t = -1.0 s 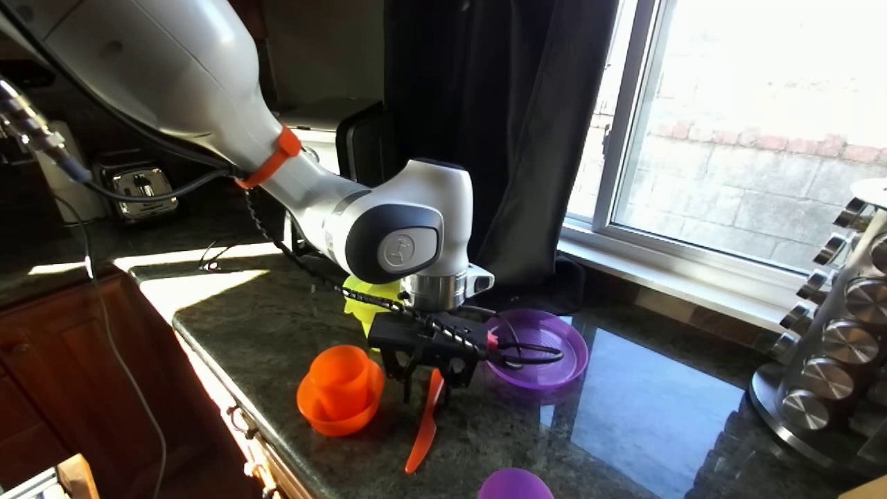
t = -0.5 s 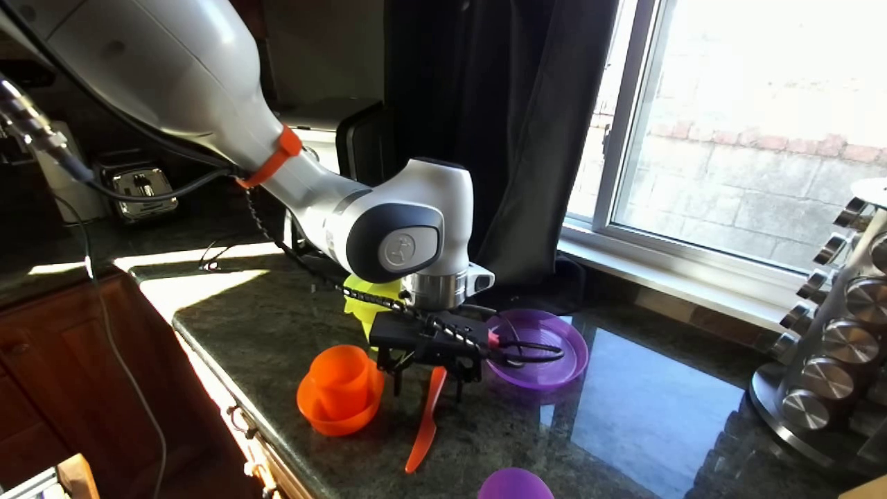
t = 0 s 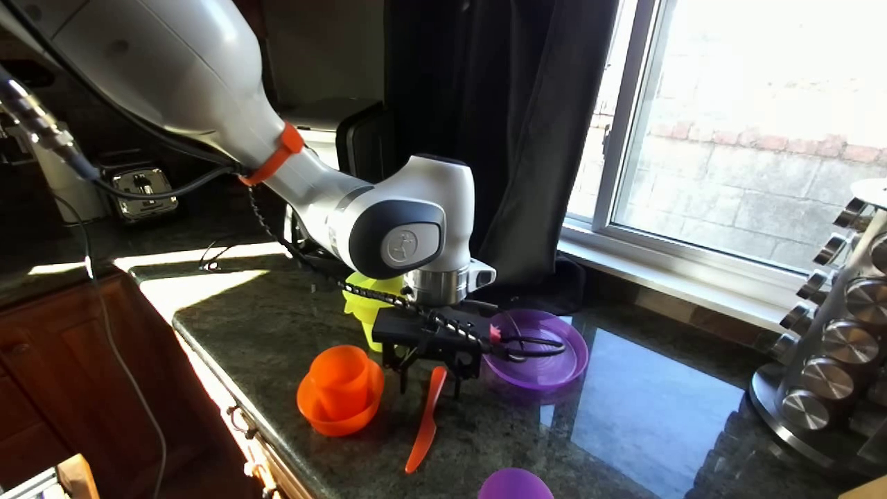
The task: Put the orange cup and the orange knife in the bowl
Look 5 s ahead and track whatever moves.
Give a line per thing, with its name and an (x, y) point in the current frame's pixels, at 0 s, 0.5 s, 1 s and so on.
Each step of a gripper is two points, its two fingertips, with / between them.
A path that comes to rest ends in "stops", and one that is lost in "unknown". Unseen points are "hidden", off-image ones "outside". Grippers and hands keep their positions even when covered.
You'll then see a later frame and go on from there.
orange plastic knife: (425, 421) (425, 421) (428, 421) (431, 421) (416, 411) (380, 389) (343, 367) (320, 349) (315, 337) (321, 332) (331, 334)
gripper: (455, 394)/(407, 390) (451, 392)/(409, 388) (439, 394)/(426, 392) (443, 395)/(431, 393) (426, 382)/(413, 380) (389, 348)/(375, 346) (349, 313)/(333, 312) (326, 308)/(310, 308) (315, 286)/(299, 287) (323, 279)/(309, 280) (331, 285)/(317, 287)

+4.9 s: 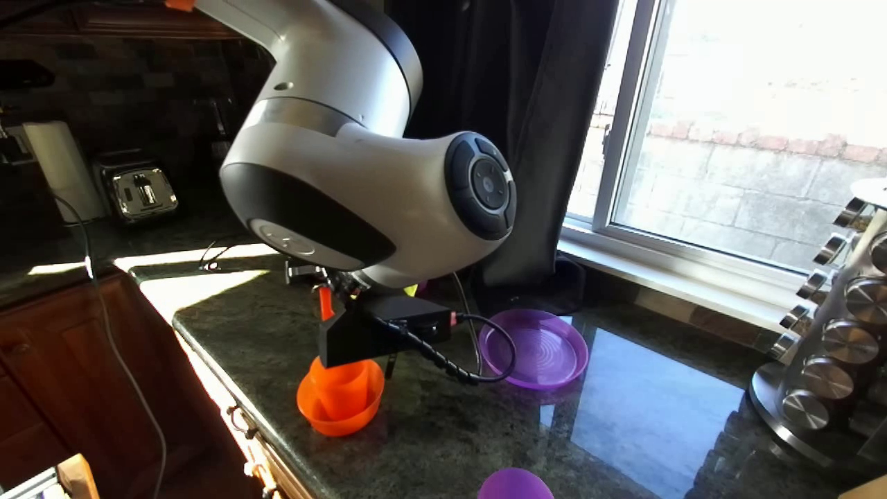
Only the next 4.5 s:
orange plastic knife: (330, 333) (336, 343) (340, 352) stops
gripper: (330, 284)/(316, 285) (334, 296)/(321, 298) (339, 303)/(322, 305) (358, 300)/(307, 307) (372, 290)/(309, 295) (397, 284)/(334, 281) (394, 301)/(329, 292) (373, 334)/(310, 320) (357, 328)/(296, 312) (354, 299)/(294, 284)

